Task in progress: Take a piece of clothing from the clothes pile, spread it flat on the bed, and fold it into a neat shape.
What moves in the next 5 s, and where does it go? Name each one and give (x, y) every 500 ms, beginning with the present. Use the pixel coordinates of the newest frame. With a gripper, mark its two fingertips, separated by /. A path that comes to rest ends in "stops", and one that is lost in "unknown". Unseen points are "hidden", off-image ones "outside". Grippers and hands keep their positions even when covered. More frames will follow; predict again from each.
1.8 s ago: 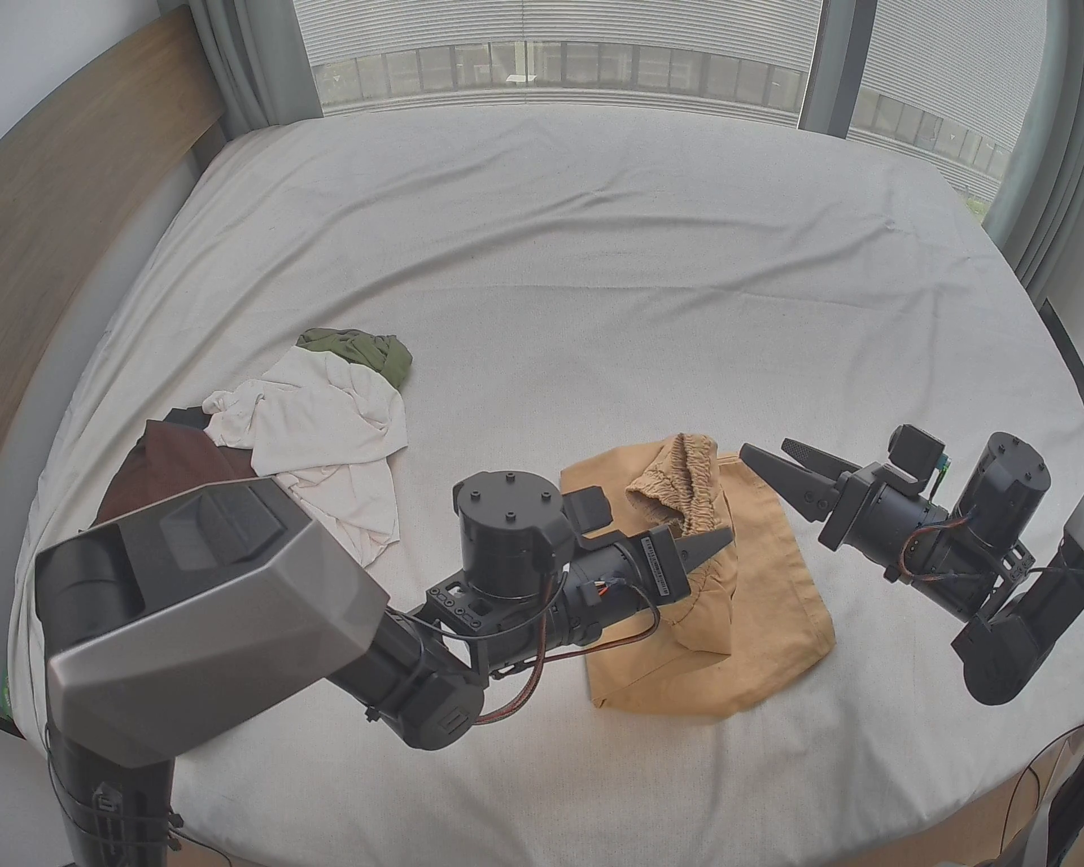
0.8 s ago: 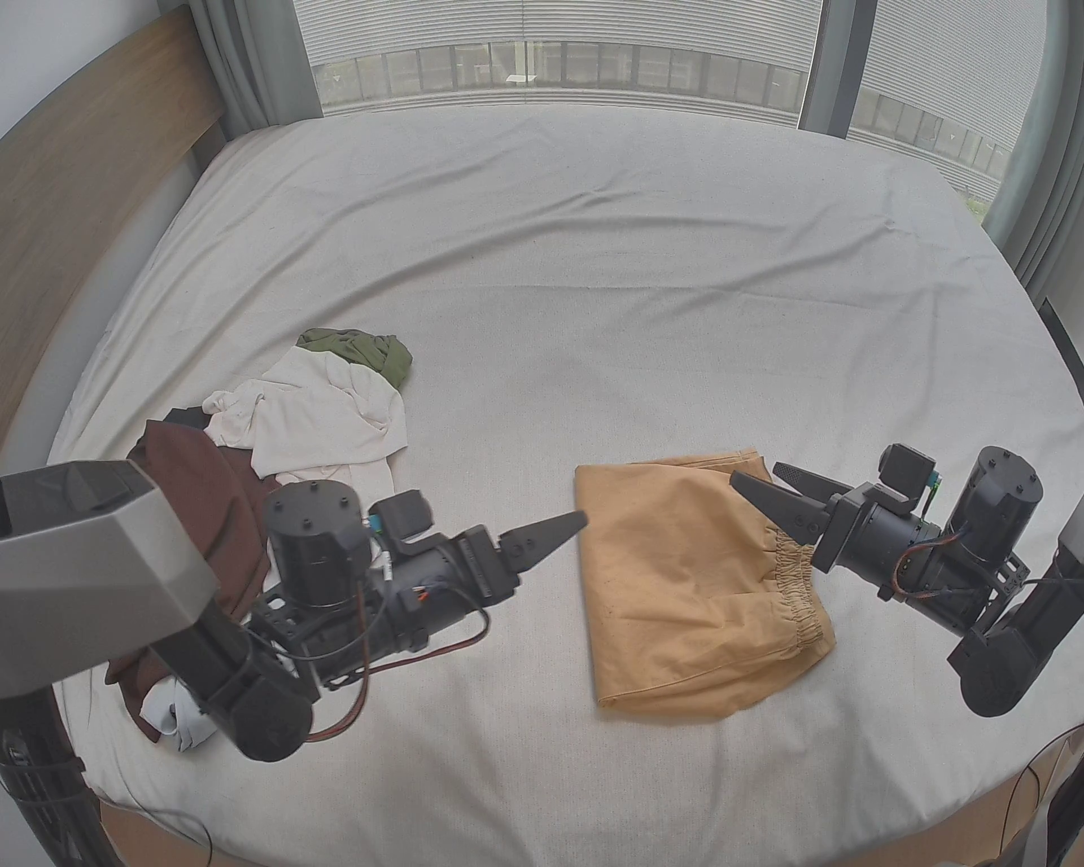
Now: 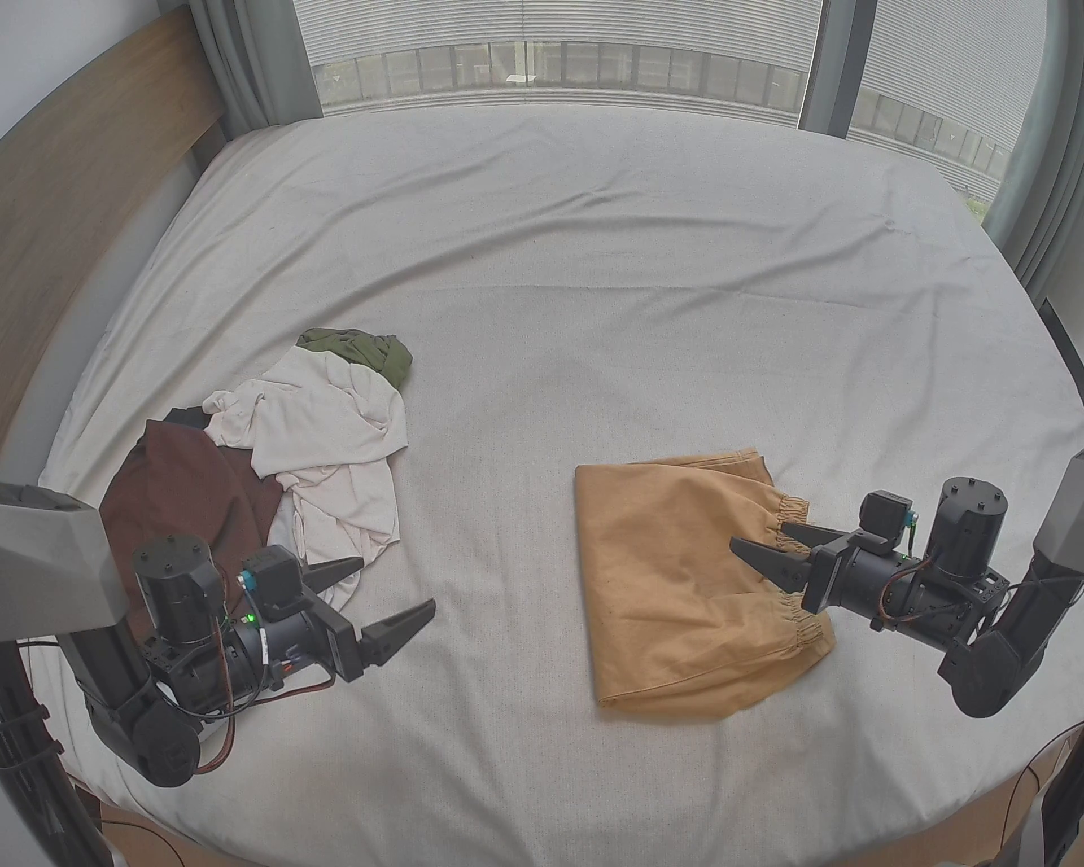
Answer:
tan shorts: (694, 584) (694, 584) (694, 584) (693, 584) (691, 583) (689, 581) (686, 579) (680, 577) (672, 552) (662, 513) (652, 474)
robot's left gripper: (363, 568)/(430, 615) (372, 614)/(436, 662) (378, 624)/(442, 672) (379, 624)/(443, 673) (384, 629)/(448, 678) (385, 629)/(449, 680) (385, 629)/(449, 679) (384, 633)/(448, 683) (384, 629)/(448, 679) (390, 625)/(454, 677) (386, 617)/(451, 668)
robot's right gripper: (740, 538)/(791, 523) (776, 561)/(827, 550) (772, 598)/(823, 586) (756, 634)/(808, 618) (748, 637)/(800, 621) (746, 636)/(798, 619) (758, 626)/(766, 625) (736, 613)/(744, 612) (707, 571)/(713, 571) (703, 462)/(708, 465) (686, 390)/(691, 394)

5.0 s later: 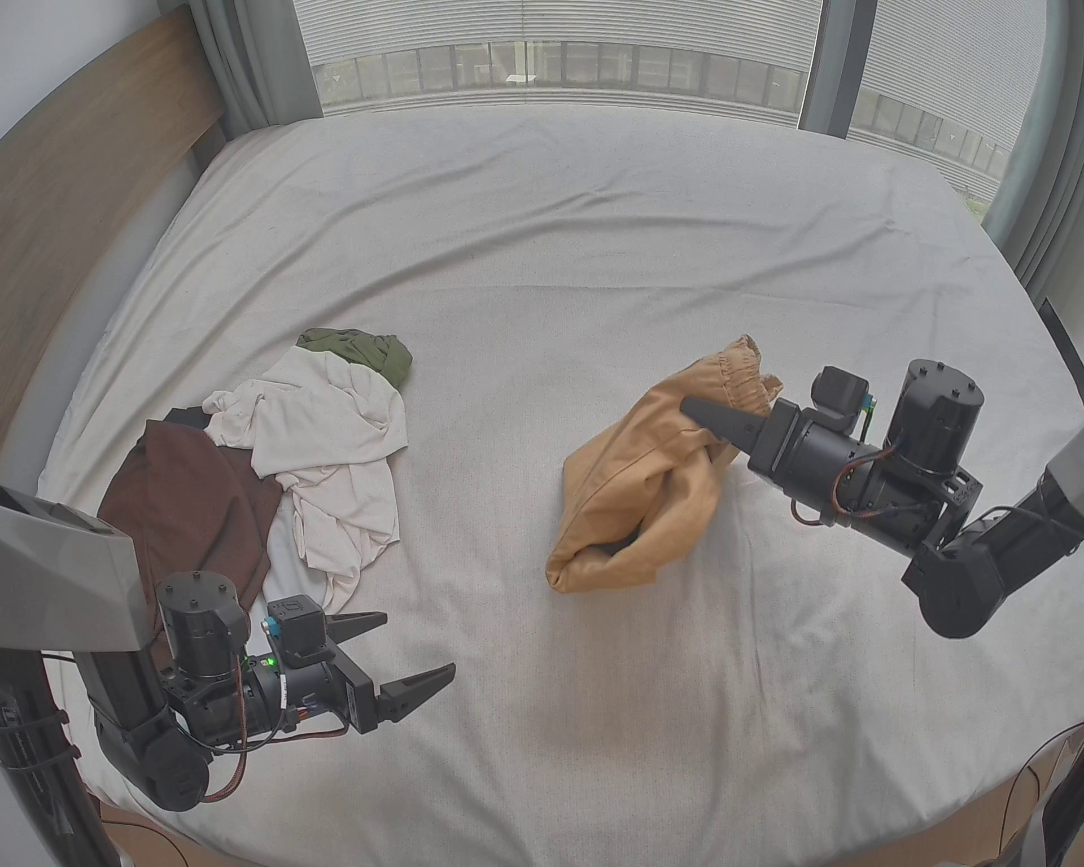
tan shorts: (652, 474) (627, 407) (603, 340) (580, 295) (570, 328) (575, 380) (588, 404) (597, 416) (599, 423) stops
robot's left gripper: (386, 617)/(451, 668) (386, 616)/(451, 668) (383, 613)/(448, 664) (376, 609)/(441, 659) (372, 610)/(437, 658) (373, 614)/(437, 662) (373, 614)/(438, 662) (374, 612)/(438, 660) (374, 606)/(438, 652) (373, 602)/(438, 648) (382, 593)/(446, 631)
robot's right gripper: (686, 390)/(691, 394) (675, 306)/(681, 312) (647, 255)/(653, 262) (612, 233)/(617, 240) (590, 282)/(596, 287) (620, 373)/(626, 377) (653, 427)/(660, 431) (651, 452)/(698, 475) (703, 382)/(746, 411) (641, 399)/(687, 425) (627, 456)/(675, 478)

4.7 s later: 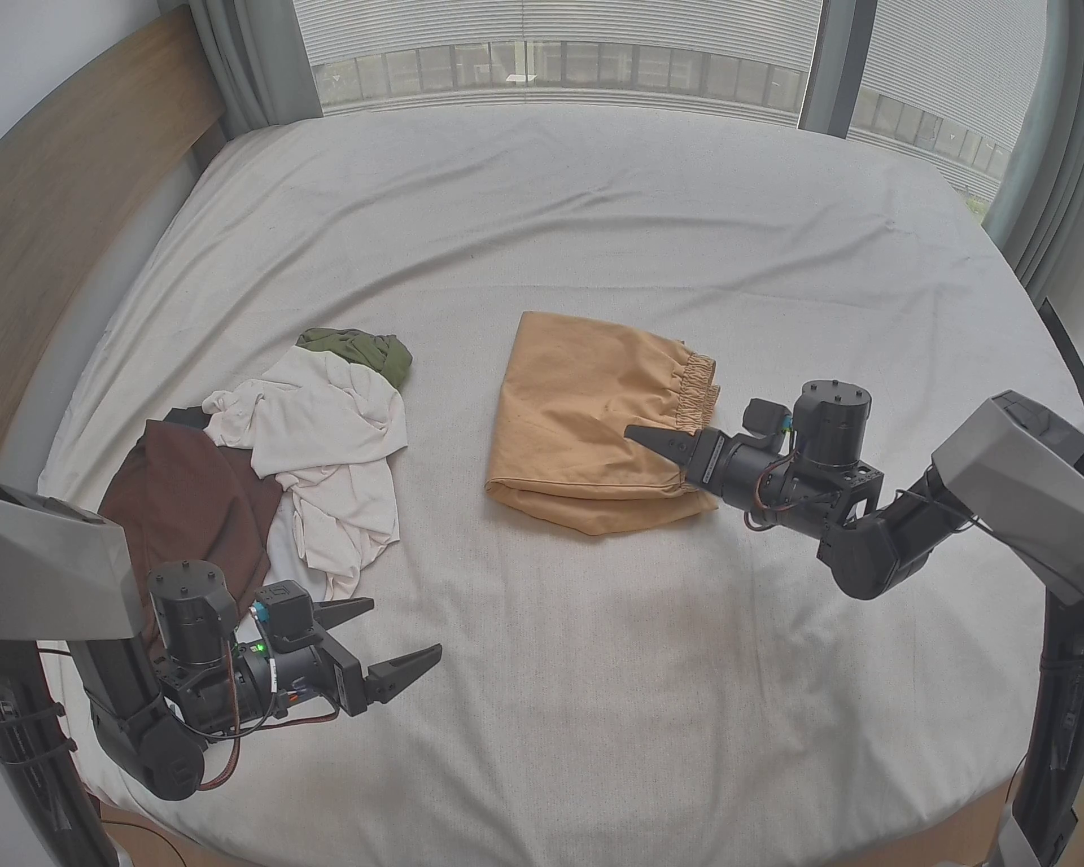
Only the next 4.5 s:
robot's left gripper: (373, 602)/(437, 649) (377, 565)/(442, 600) (291, 549)/(354, 595) (209, 602)/(276, 644) (141, 684)/(204, 745) (74, 725)/(153, 782) (53, 725)/(133, 775) stops
robot's right gripper: (628, 431)/(675, 455) (642, 434)/(691, 457) (830, 411)/(864, 424) (1036, 544)/(1044, 522) (1019, 726)/(1054, 677) (1022, 718)/(1080, 676) (1019, 730)/(1077, 677) (1019, 731)/(1081, 671) (1027, 719)/(1079, 680) (1012, 734)/(1070, 693)

